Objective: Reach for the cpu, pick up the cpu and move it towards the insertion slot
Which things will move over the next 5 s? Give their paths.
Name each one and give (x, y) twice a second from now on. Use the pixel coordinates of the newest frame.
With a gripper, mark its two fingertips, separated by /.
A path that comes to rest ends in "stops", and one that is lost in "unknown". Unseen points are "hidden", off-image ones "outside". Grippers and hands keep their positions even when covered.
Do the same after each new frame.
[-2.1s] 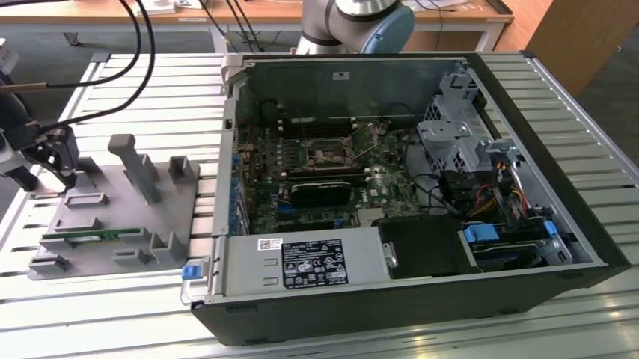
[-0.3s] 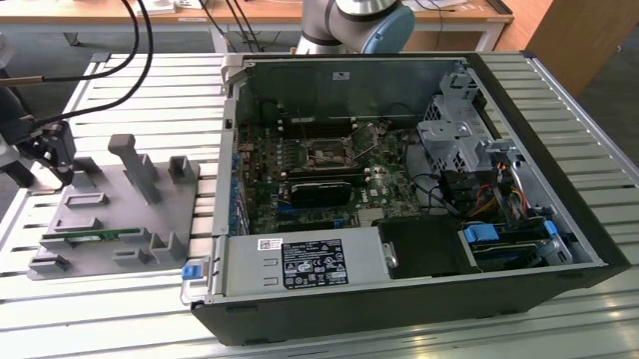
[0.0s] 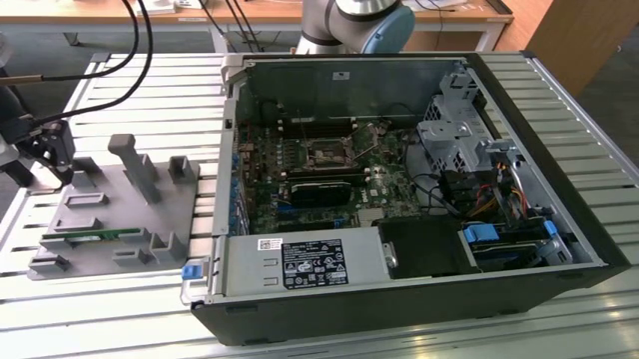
silver CPU chip: (45, 182) (45, 180) (44, 180) (44, 179) (43, 178) (42, 178) (41, 177) (40, 176) (39, 175) (35, 172) (29, 167)
gripper: (67, 180)/(33, 182) (66, 179)/(32, 181) (66, 178)/(31, 181) (65, 178)/(30, 180) (64, 177)/(30, 180) (64, 177)/(29, 179) (64, 176)/(29, 179) (63, 176)/(28, 178) (62, 175)/(27, 177) (58, 171)/(23, 173) (53, 165)/(16, 168)

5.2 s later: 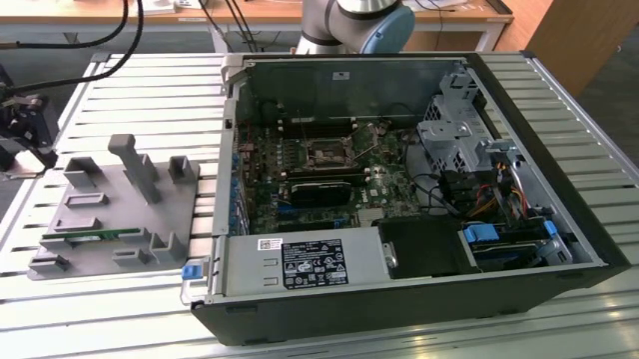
silver CPU chip: (26, 166) (19, 159) (12, 151) (4, 141) (0, 135) hidden hidden hidden (0, 100) (11, 99) (22, 99)
gripper: (51, 164)/(14, 166) (45, 158)/(7, 160) (38, 150)/outside (29, 141)/outside (18, 129)/outside (6, 115)/outside outside (3, 100)/outside (21, 100)/outside (38, 99)/outside (52, 99)/(7, 101)

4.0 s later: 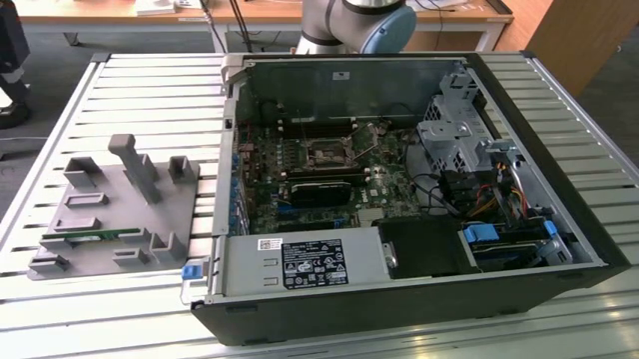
silver CPU chip: (0, 100) (11, 99) (22, 99) (34, 99) (46, 99) (55, 98) (65, 98) (76, 98) (85, 97) (94, 96) (102, 96)
gripper: (21, 100)/outside (38, 99)/outside (52, 99)/(7, 101) (64, 99)/(19, 100) (74, 98)/(29, 100) (83, 98)/(39, 100) (93, 98)/(50, 99) (103, 97)/(60, 99) (112, 97)/(69, 99) (121, 97)/(78, 99) (128, 97)/(86, 99)

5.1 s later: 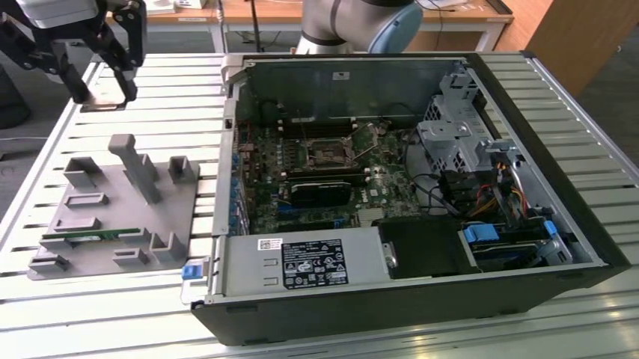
silver CPU chip: (104, 96) (114, 95) (123, 95) (133, 94) (143, 94) (154, 93) (166, 91) (178, 89) (188, 86) (197, 83) (208, 79)
gripper: (130, 97)/(88, 98) (137, 96)/(95, 98) (144, 96)/(102, 98) (155, 96)/(113, 98) (166, 96)/(125, 97) (179, 94)/(138, 96) (190, 92)/(150, 94) (201, 90)/(162, 91) (211, 87)/(172, 88) (218, 82)/(179, 84) (230, 79)/(193, 81)

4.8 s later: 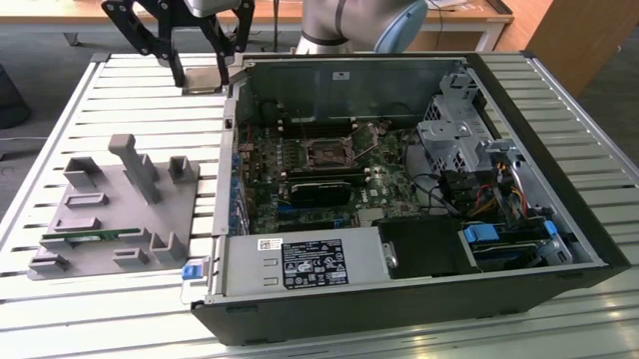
silver CPU chip: (203, 81) (216, 77) (230, 74) (244, 70) (255, 68) (266, 66) (277, 64) (288, 62) (299, 60) (305, 60) (314, 59)
gripper: (225, 81)/(187, 82) (239, 77)/(201, 78) (252, 74)/(216, 75) (265, 72)/(229, 73) (276, 70)/(240, 71) (287, 68)/(252, 69) (297, 65)/(263, 66) (307, 63)/(273, 64) (315, 61)/(282, 62) (323, 60)/(290, 61) (330, 60)/(297, 61)

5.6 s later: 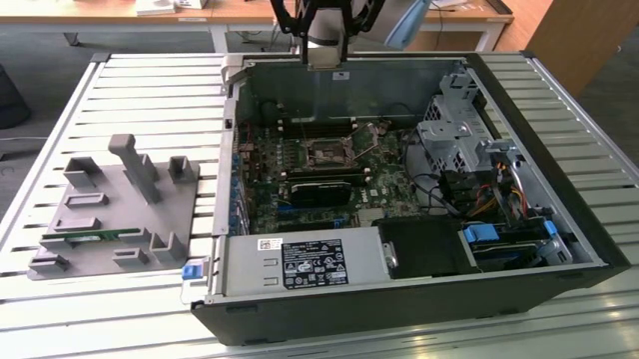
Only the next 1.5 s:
silver CPU chip: (323, 59) (332, 58) (337, 58) (340, 58)
gripper: (340, 59)/(308, 60) (349, 59)/(317, 60) (355, 59)/(323, 60) (355, 59)/(323, 60)

